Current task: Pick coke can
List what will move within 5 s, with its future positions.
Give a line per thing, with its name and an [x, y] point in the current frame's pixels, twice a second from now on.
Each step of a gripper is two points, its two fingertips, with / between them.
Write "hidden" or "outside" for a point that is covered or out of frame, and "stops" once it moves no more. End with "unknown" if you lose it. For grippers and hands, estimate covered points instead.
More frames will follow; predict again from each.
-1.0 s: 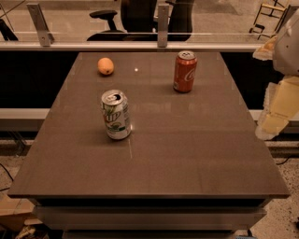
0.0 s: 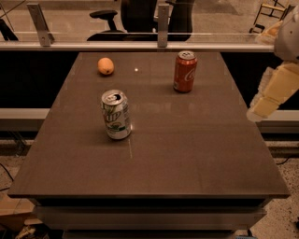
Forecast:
robot gripper: [252, 116]/[257, 39] [241, 104]/[255, 36] [233, 97]/[255, 39] [226, 92]/[251, 42] [220, 88]/[246, 43] [214, 86]/[239, 46] [208, 87]/[232, 51] [206, 88]/[230, 53] [203, 88]/[225, 55] [193, 86]/[212, 55] [188, 84]/[205, 55]

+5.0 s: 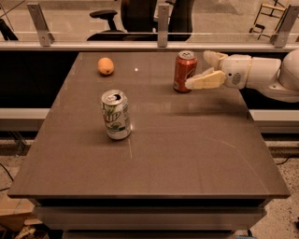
red coke can: [185, 72] [185, 72] [185, 72] [184, 72] [183, 72] [185, 71] [186, 71] [189, 69] [192, 65] [194, 59] [195, 52]
robot gripper: [188, 84]/[205, 55] [183, 83]/[199, 53] [178, 79]/[194, 53] [175, 74]/[189, 53] [171, 70]/[185, 53] [173, 68]/[187, 53] [175, 66]/[189, 52] [177, 64]/[191, 51] [181, 60]/[195, 47] [182, 53]/[196, 40] [184, 46]/[198, 33]

